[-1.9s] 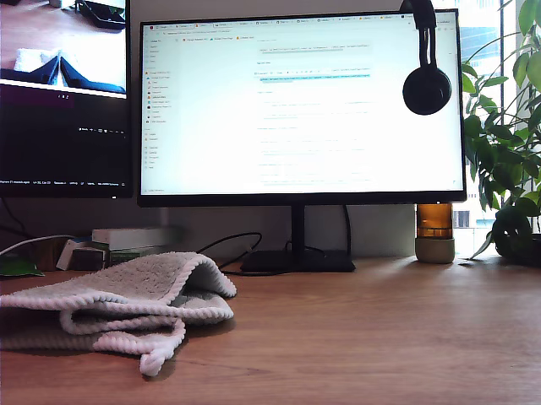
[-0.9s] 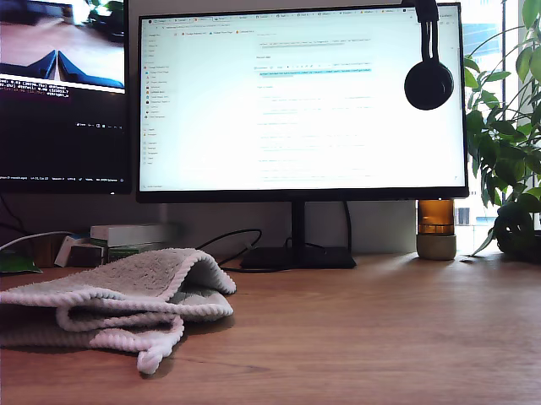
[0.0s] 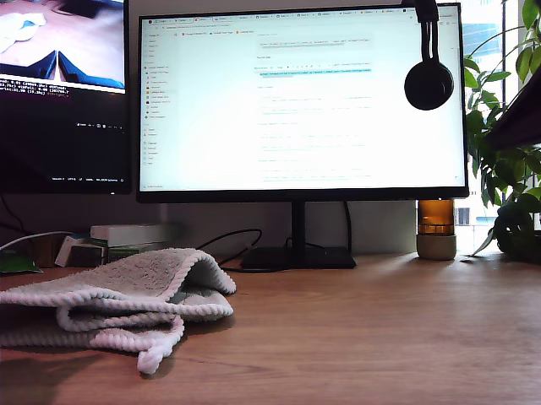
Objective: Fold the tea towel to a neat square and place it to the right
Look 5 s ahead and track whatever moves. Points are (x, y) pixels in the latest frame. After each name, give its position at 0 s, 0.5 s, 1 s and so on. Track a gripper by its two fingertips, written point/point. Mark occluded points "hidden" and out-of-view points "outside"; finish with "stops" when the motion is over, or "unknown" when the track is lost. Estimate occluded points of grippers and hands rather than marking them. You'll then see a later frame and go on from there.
light grey tea towel: (112, 301) (112, 301) (112, 301) (112, 301) (112, 301) (112, 301) (111, 300) (111, 298) (108, 288) (107, 274) (108, 263)
left gripper: outside (39, 203)/(19, 235) (48, 227)/(28, 266) (60, 257)/(41, 306) (82, 274)/(63, 323) (70, 297)/(65, 309) (68, 289)/(63, 296) (67, 281)/(63, 288) (71, 235)/(67, 242) (74, 187)/(71, 193) (79, 159)/(76, 165)
right gripper: (485, 138)/(489, 147) (410, 145)/(415, 153) (393, 144)/(399, 153) (390, 142)/(396, 151) (389, 140)/(395, 149) (389, 140)/(395, 149) (389, 139)/(395, 149) (388, 138)/(394, 147) (343, 124)/(349, 132) (263, 181)/(267, 189) (218, 246)/(222, 253)

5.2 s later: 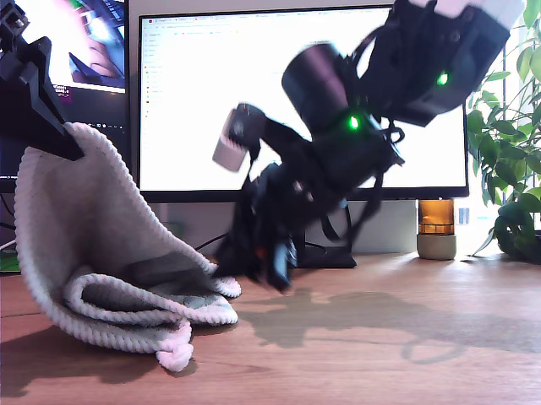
light grey tea towel: (108, 260) (110, 258) (113, 248) (113, 243) (114, 242) (129, 234) (173, 230) (206, 207) (210, 162) (231, 176) (233, 174)
left gripper: (82, 152)/(79, 158) (85, 149)/(83, 154) (83, 132)/(80, 138) (77, 124)/(73, 129) (74, 123)/(71, 129) (86, 116)/(82, 122) (117, 115)/(114, 121) (144, 89)/(141, 95) (154, 37)/(151, 43) (164, 64)/(160, 70) (153, 59)/(150, 65)
right gripper: (211, 269)/(214, 276) (221, 251)/(218, 272) (202, 246)/(197, 263) (216, 260)/(214, 269) (224, 263)/(224, 269) (250, 246)/(253, 252) (298, 208)/(302, 212) (330, 152)/(335, 155) (335, 100)/(340, 101) (346, 103)/(352, 105) (368, 96)/(374, 97)

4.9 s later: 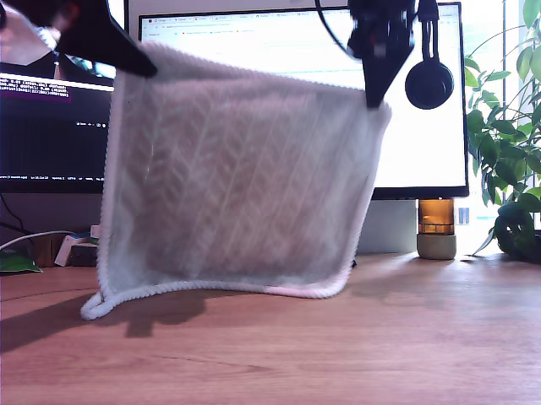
light grey tea towel: (237, 177) (219, 164) (216, 156) (231, 165) (224, 223) (220, 270) (219, 311) (218, 327) stops
left gripper: (156, 69)/(153, 75) (145, 24)/(142, 30) (154, 15)/(151, 21) (163, 61)/(159, 67) (148, 132)/(144, 138) (135, 164)/(129, 170) (123, 169)/(115, 175) (154, 148)/(150, 154) (162, 121)/(158, 127) (90, 38)/(85, 44) (79, 67)/(75, 73)
right gripper: (369, 105)/(375, 107) (360, 64)/(367, 65) (339, 59)/(345, 60) (336, 86)/(342, 87) (330, 143)/(336, 145) (319, 163)/(328, 166) (305, 159)/(319, 163) (267, 149)/(273, 151) (249, 127)/(254, 128) outside (385, 34)/(391, 39)

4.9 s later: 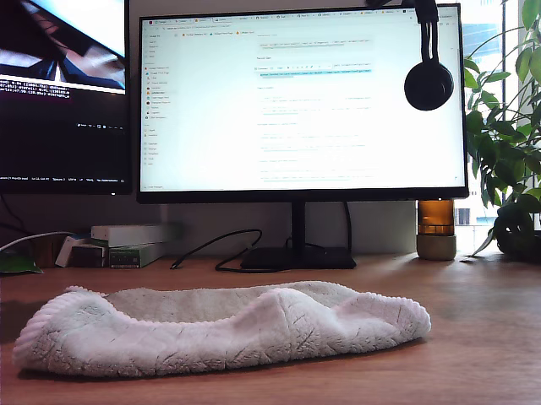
light grey tea towel: (218, 327) (218, 327) (218, 327) (218, 327) (218, 327) (218, 327) (219, 328) (219, 329) (210, 332) (201, 336) (200, 337)
left gripper: (91, 51)/(87, 57) (30, 132)/(25, 138) (42, 139)/(38, 145) (82, 203)/(62, 221) (109, 255)/(79, 280) (114, 282)/(88, 305) (117, 300)/(102, 313) (105, 311)/(96, 318) (52, 332)/(41, 341) (14, 352)/(2, 361) (18, 346)/(6, 353)
right gripper: (368, 3)/(374, 8) (453, 159)/(460, 164) (446, 155)/(454, 160) (439, 164)/(447, 170) (434, 176)/(442, 182) (434, 188)/(441, 195) (436, 196)/(443, 202) (437, 200)/(445, 206) (435, 197)/(443, 203) (431, 197)/(439, 203) (427, 202)/(436, 208)

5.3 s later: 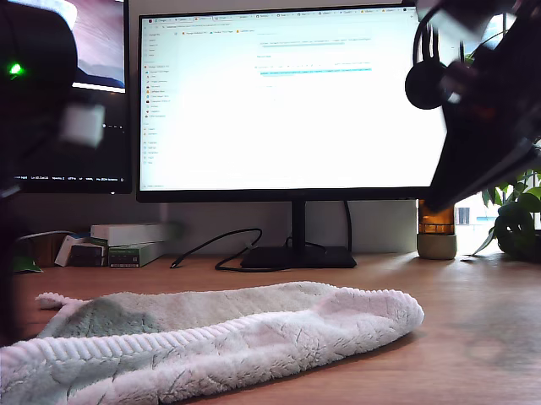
light grey tea towel: (200, 337) (200, 337) (200, 337) (200, 337) (201, 338) (206, 341) (211, 344) (215, 346) (219, 349) (223, 351) (225, 351)
left gripper: (20, 342)/(8, 348) (139, 301)/(134, 306) (202, 294)/(198, 300) (213, 305)/(209, 311) (213, 305)/(209, 311) (214, 305)/(210, 311) (214, 305)/(210, 311) (205, 282)/(201, 288) (188, 244)/(184, 250) (171, 206)/(167, 212) (162, 185)/(158, 192)
right gripper: (425, 205)/(434, 212) (384, 210)/(392, 217) (356, 219)/(363, 225) (350, 279)/(359, 285) (363, 295)/(380, 303) (363, 302)/(378, 310) (363, 309)/(377, 316) (350, 309)/(361, 315) (327, 303)/(336, 309) (305, 297)/(312, 302) (300, 296)/(306, 300)

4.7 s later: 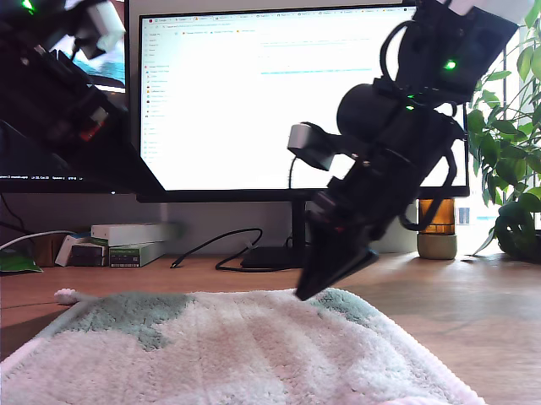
light grey tea towel: (224, 352) (226, 351) (246, 344) (261, 341) (264, 342) (267, 344) stops
left gripper: (165, 191)/(161, 197) (161, 182)/(156, 188) (156, 181)/(151, 188) (159, 176)/(154, 183) (166, 163)/(161, 171) (173, 151)/(168, 158) (178, 138)/(173, 146) (149, 134)/(144, 143) (136, 146)/(130, 156) (99, 227)/(77, 244) (55, 326)/(13, 350)
right gripper: (296, 294)/(302, 300) (303, 297)/(310, 301) (328, 294)/(338, 296) (345, 274)/(356, 276) (348, 246)/(356, 249) (350, 218)/(357, 222) (362, 202)/(368, 206) (428, 205)/(435, 212) (497, 174)/(506, 185) (494, 211)/(512, 235) (473, 267)/(504, 306)

